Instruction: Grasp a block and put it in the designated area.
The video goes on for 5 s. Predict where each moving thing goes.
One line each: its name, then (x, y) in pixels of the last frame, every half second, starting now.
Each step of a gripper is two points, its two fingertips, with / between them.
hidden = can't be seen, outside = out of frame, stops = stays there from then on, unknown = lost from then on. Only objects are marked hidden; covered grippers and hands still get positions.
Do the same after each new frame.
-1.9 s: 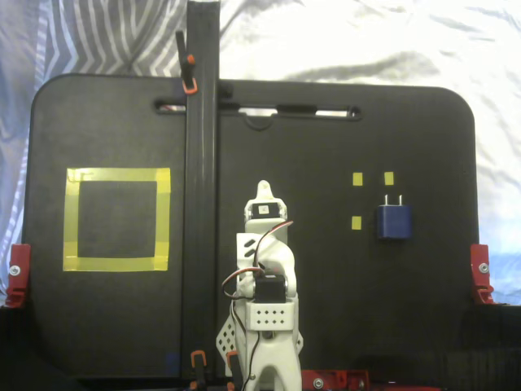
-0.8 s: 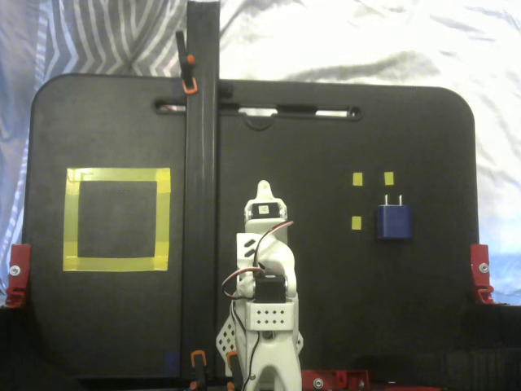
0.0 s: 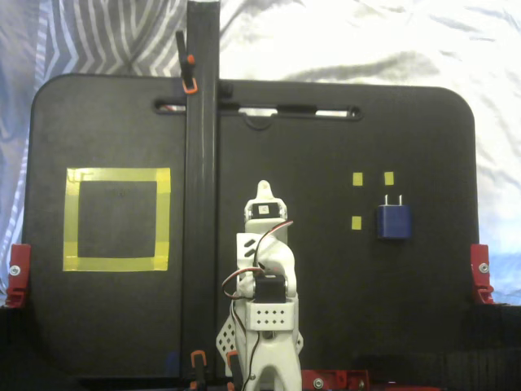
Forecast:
white robot gripper: (264, 182)/(264, 185) (264, 182)/(264, 185) (271, 179)/(272, 182) (282, 156)/(286, 158) (307, 176)/(311, 178) (346, 194)/(351, 197) (381, 204)/(386, 207) (404, 219)/(409, 221) (393, 221)/(414, 225) (366, 215)/(414, 224) (363, 218)/(413, 224)

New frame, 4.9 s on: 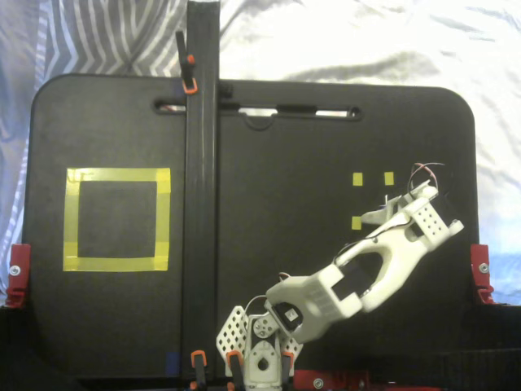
blue plug charger: (394, 221) (395, 221) (396, 221) (387, 210) (375, 196) hidden hidden hidden hidden hidden (137, 218)
white robot gripper: (361, 218)/(414, 224) (369, 219)/(413, 224) (377, 220)/(413, 223) (369, 210)/(404, 211) (357, 196)/(392, 196) (292, 163)/(328, 160) (229, 166)/(264, 160) (153, 193)/(189, 187) (142, 202)/(177, 197) (131, 212)/(166, 207) (120, 221)/(154, 218)

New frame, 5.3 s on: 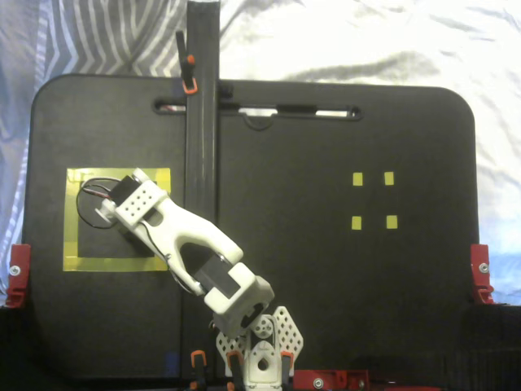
white robot gripper: (120, 221)/(154, 218) (110, 219)/(152, 216) (112, 219)/(155, 214) (139, 205)/(170, 201) (167, 190)/(184, 187) (200, 170)/(206, 168) (252, 126)/(256, 126) (278, 124)/(282, 125) (278, 141)/(279, 144) (269, 154)/(269, 157) (262, 169)/(262, 173)

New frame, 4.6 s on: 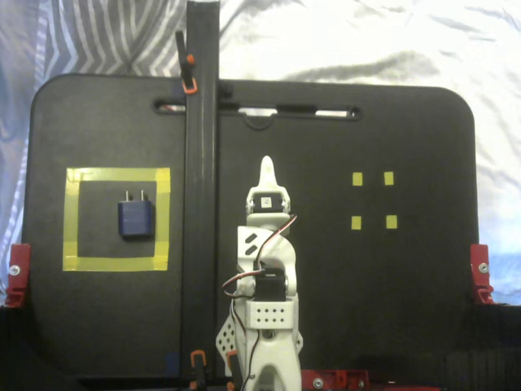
white robot gripper: (267, 156)/(267, 160) (261, 173)/(261, 176) (260, 180)/(260, 183) stops

